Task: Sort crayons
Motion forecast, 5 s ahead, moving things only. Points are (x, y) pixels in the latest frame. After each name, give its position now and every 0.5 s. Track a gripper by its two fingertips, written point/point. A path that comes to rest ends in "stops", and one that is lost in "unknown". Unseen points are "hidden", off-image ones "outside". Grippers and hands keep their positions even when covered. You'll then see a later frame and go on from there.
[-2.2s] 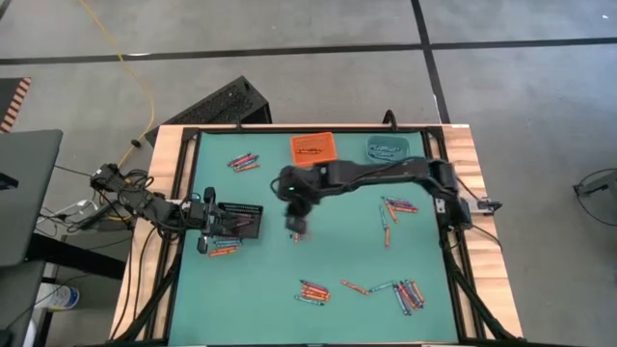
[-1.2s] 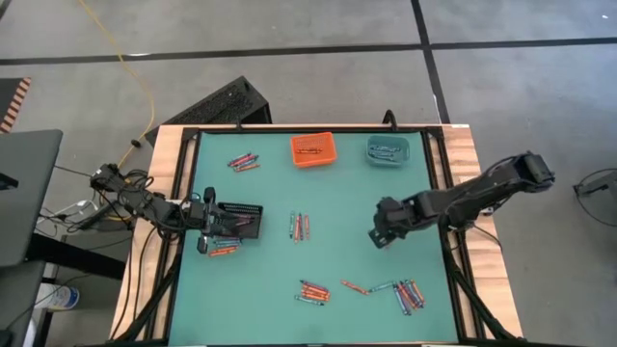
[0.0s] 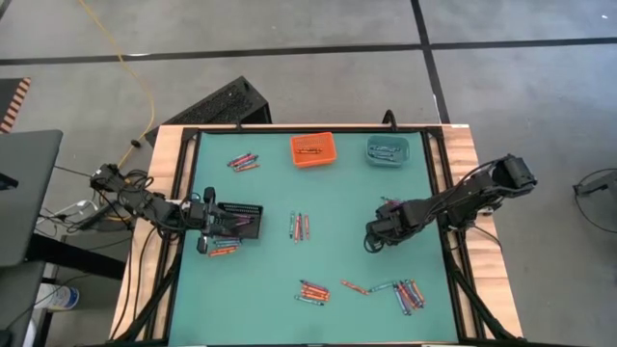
orange crayon: hidden (333, 194) (319, 169) (307, 153) stops
teal crayon: hidden (358, 215) (351, 214) (344, 213) stops
robot's right gripper: (388, 237)/(389, 236) (355, 207)/(355, 207) (317, 158)/(317, 158) (310, 153)/(311, 152) (310, 149)/(313, 147) (340, 164)/(343, 160) (373, 197)/(376, 194) (392, 214)/(396, 212) (394, 217)/(398, 214) (397, 217)/(400, 214) (402, 212)/(403, 208)

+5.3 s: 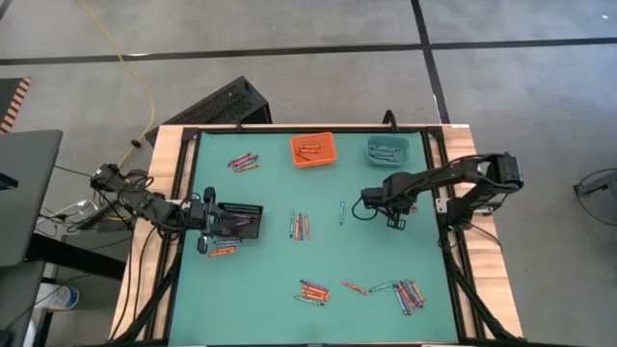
purple crayon: hidden hidden hidden hidden (314, 208) (264, 215) (243, 223) stops
purple crayon: (405, 206) (405, 206) (405, 208) (405, 216) (405, 224) (405, 224) (405, 224) (405, 224) (405, 224) (405, 224) hidden
orange crayon: (405, 210) (405, 210) (405, 212) (405, 219) (406, 227) (406, 227) (406, 227) (406, 227) (406, 227) (406, 227) hidden
robot's left gripper: (237, 218)/(237, 225) (237, 218)/(237, 225) (237, 218)/(237, 225) (237, 218)/(237, 225) (237, 218)/(237, 225) (237, 218)/(237, 225) (237, 218)/(237, 225) (237, 218)/(237, 225) (237, 214)/(237, 221) (237, 212)/(237, 218) (236, 203)/(237, 209)
robot's right gripper: (404, 205)/(405, 201) (401, 208)/(401, 204) (400, 206)/(400, 206) (389, 203)/(389, 202) (311, 210)/(311, 210) (259, 215)/(259, 215) (243, 218)/(243, 217) (244, 216)/(244, 208) (268, 213)/(269, 205) (330, 220)/(330, 212) (359, 221)/(360, 214)

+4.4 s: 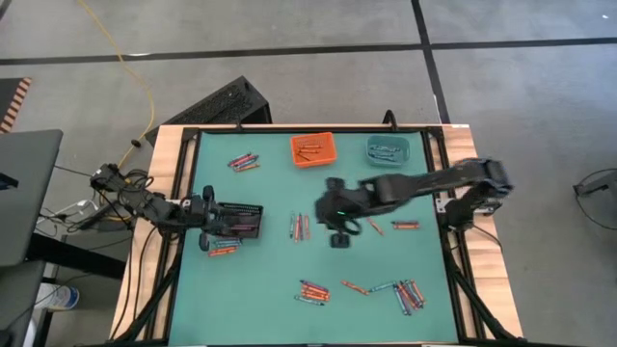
robot's left gripper: (237, 214)/(237, 220) (237, 209)/(237, 215) (235, 180)/(239, 185) (245, 157)/(249, 161) (241, 155)/(244, 159) (236, 155)/(240, 158) (236, 155)/(239, 159) (235, 151)/(239, 154) (232, 154)/(236, 158) (233, 155)/(236, 159) (234, 160)/(237, 163)
robot's right gripper: (320, 223)/(320, 215) (356, 224)/(357, 217) (358, 209)/(359, 202) (367, 190)/(370, 184) (383, 224)/(383, 216) (397, 226)/(396, 218) stops

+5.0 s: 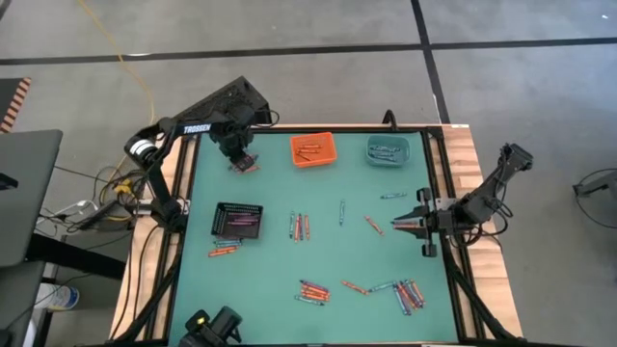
teal crayon: (245, 165) (248, 163) (270, 153) (328, 150) (355, 149) (374, 149) (389, 151) stops
robot's left gripper: (234, 160)/(237, 163) (239, 155)/(239, 155) (277, 154)/(277, 154) (330, 152)/(330, 152) (376, 144)/(376, 144) (378, 150)/(379, 151) (371, 136)/(374, 143) (320, 179)/(321, 186) (323, 267)/(319, 277) (316, 284)/(314, 293) (313, 283)/(310, 292)

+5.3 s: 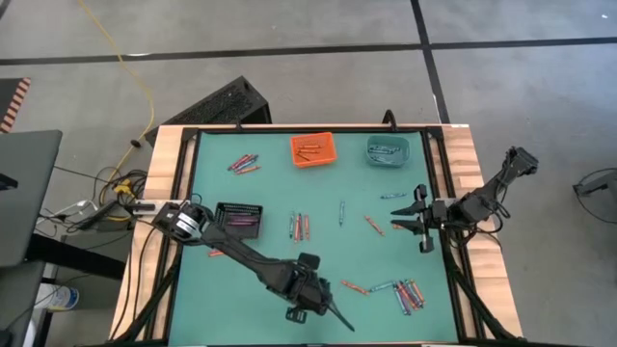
robot's left gripper: (315, 284)/(313, 293) (314, 289)/(313, 293) (313, 289)/(312, 293) (315, 283)/(314, 287) (311, 283)/(310, 287) (299, 277)/(298, 281) (303, 278)/(303, 279) (320, 198)/(320, 199) (311, 148)/(311, 149) (305, 153)/(305, 154) (301, 148)/(303, 151)

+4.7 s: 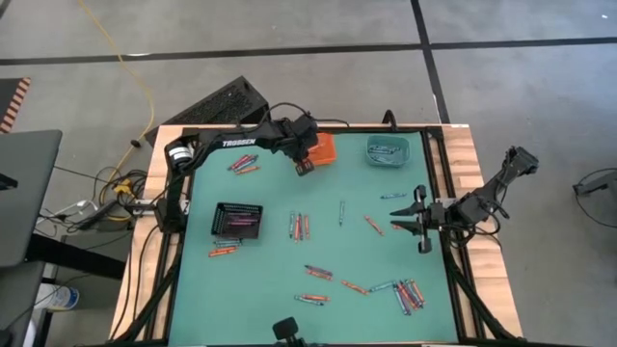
robot's left gripper: (304, 152)/(304, 152) (298, 146)/(300, 151) (295, 172)/(297, 180) (279, 245)/(278, 255) (263, 278)/(262, 288) (243, 269)/(243, 277) (217, 255)/(219, 263) (212, 253)/(215, 260) (210, 244)/(212, 251) (208, 251)/(211, 258) (209, 252)/(211, 259)

